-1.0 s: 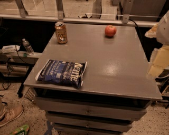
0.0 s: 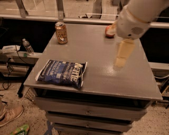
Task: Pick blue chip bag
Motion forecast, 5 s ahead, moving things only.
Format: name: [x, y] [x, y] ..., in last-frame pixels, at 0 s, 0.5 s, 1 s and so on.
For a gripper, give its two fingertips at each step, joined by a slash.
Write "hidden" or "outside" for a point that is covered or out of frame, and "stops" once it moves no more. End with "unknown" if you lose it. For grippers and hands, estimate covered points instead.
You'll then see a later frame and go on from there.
blue chip bag: [62, 73] [62, 73] [62, 73] [62, 73] [61, 73] [59, 72] [56, 71] [58, 68] [61, 64] [66, 56] [70, 50]
robot gripper with yellow fingers: [117, 69]/[107, 34] [98, 71]/[86, 37] [93, 72]/[81, 41] [87, 75]/[76, 48] [83, 77]/[74, 55] [79, 77]/[74, 60] [77, 72]/[74, 62] [77, 69]/[76, 63] [79, 63]/[78, 60] [82, 52]/[81, 49] [84, 43]/[83, 40]

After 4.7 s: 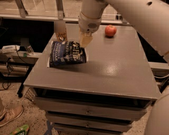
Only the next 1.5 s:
blue chip bag: [68, 54] [71, 48] [74, 45] [77, 42]
robot gripper with yellow fingers: [83, 48]/[82, 45] [85, 41]/[83, 38] [86, 35]/[85, 32] [87, 30]/[85, 28]

